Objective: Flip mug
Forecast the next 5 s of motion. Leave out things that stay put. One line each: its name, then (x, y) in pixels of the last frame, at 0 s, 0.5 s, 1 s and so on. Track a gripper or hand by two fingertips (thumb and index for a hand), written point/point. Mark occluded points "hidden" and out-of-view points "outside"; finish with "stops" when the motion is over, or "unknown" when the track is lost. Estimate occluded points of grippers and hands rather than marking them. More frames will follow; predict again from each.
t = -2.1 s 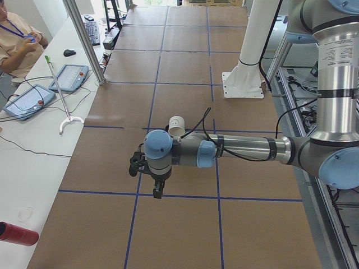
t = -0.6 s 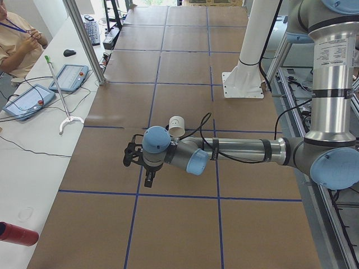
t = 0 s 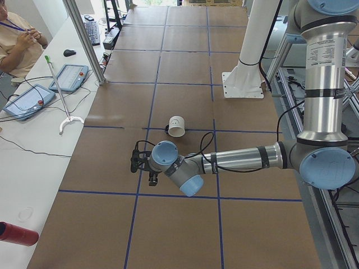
white mug with black handle: (176, 126) (176, 126) (176, 126) (176, 126) (176, 126) (176, 126) (176, 126) (176, 125) (176, 124) (172, 120) (169, 112)
robot gripper: (152, 186)/(153, 182) (156, 168)/(156, 163) (159, 152)/(159, 150) (163, 137)/(163, 138) (166, 121)/(167, 126) (172, 120)/(172, 126) (176, 120)/(176, 126) (176, 117)/(176, 123) (175, 115)/(175, 120) (173, 112)/(173, 117) (169, 106)/(169, 109)
hand on the left: (29, 32)/(34, 35) (27, 31)/(31, 34) (26, 30)/(30, 34) (25, 29)/(29, 33) (24, 29)/(28, 32) (24, 30)/(29, 33) (24, 31)/(29, 35) (23, 30)/(28, 34) (21, 30)/(26, 34) stops

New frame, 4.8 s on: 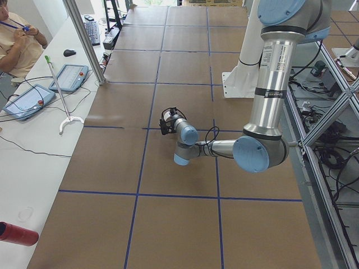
white mug with black handle: (171, 118) (166, 103) (162, 89) (163, 81) (164, 75) (167, 76) (169, 78) stops
robot gripper: (171, 110)/(171, 114) (166, 99)/(166, 99) (162, 88)/(162, 85) (163, 79)/(163, 76) (164, 71)/(164, 69) (167, 74)/(167, 70) (169, 76)/(169, 71) (171, 74)/(170, 70) (169, 68)/(169, 64) (156, 96)/(156, 92) (144, 123)/(144, 120)

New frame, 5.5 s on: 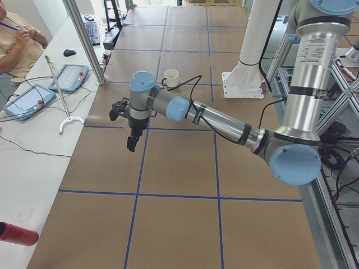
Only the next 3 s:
robot gripper: (131, 151)/(132, 148) (144, 172)/(145, 168) (157, 192)/(157, 189) (163, 201)/(163, 197) (162, 198)/(163, 195) (165, 199)/(166, 196) (168, 201)/(168, 197)
hand on the left: (24, 30)/(29, 32) (26, 32)/(31, 35) (28, 33)/(33, 37) (29, 35)/(34, 38) (29, 36)/(34, 39) (27, 35)/(33, 39) (26, 35)/(31, 38)
hand on the right: (26, 29)/(22, 29) (28, 31)/(25, 32) (31, 33)/(27, 35) (32, 35)/(29, 38) (33, 38)/(31, 41) stops

